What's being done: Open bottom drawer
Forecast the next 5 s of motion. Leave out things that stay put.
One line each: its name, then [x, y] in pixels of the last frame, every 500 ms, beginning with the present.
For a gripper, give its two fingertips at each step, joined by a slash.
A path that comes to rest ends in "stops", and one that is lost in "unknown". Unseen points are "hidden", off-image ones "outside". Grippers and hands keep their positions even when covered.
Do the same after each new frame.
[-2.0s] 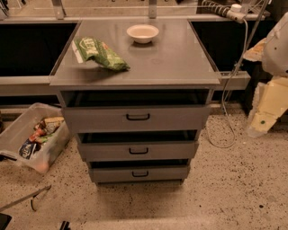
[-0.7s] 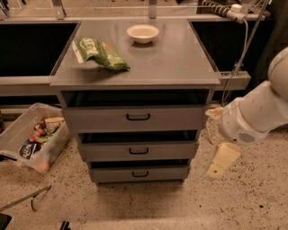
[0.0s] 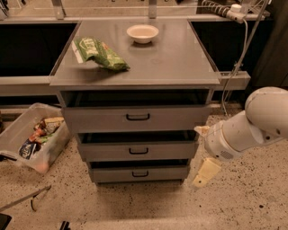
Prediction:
robot gripper: [195, 128]/[194, 186] [184, 140]/[181, 195] [177, 146]/[173, 201] [171, 153]/[167, 208] [161, 165]/[156, 217] [155, 176]/[148, 224] [155, 187]/[145, 228] [156, 186]/[145, 228] [155, 180]/[146, 220] [154, 172]/[146, 210] [153, 164]/[146, 199]

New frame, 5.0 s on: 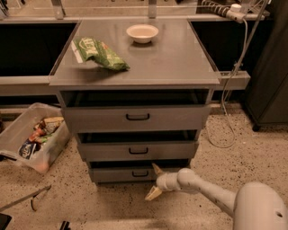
grey drawer with black handle: [139, 171] [139, 171] [139, 171] [139, 171] [139, 171] [139, 172] [139, 174] [139, 176] stops
robot gripper: [153, 164]/[146, 199] [154, 160]/[146, 193] [154, 160]/[145, 193] [154, 161]/[146, 193] [155, 162]/[147, 194] [154, 165]/[146, 200] [154, 168]/[146, 203] [156, 172]/[147, 209] [159, 176]/[149, 213] [160, 178]/[150, 214] [158, 174]/[148, 210]

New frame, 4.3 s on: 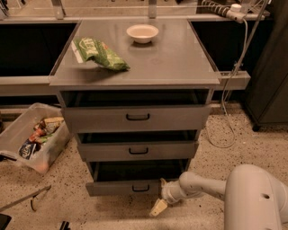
grey drawer with black handle: [139, 178] [139, 178] [139, 178] [139, 178] [139, 178] [139, 181] [139, 183] [139, 186] [139, 191] [139, 192] [139, 194]
robot gripper: [161, 179]/[151, 216] [159, 175]/[149, 211] [156, 171]/[147, 207] [155, 170]/[147, 204] [157, 173]/[148, 207] [158, 177]/[149, 211] [159, 182]/[150, 217] [160, 187]/[151, 223] [160, 197]/[151, 228] [160, 198]/[151, 228] [162, 202]/[153, 228]

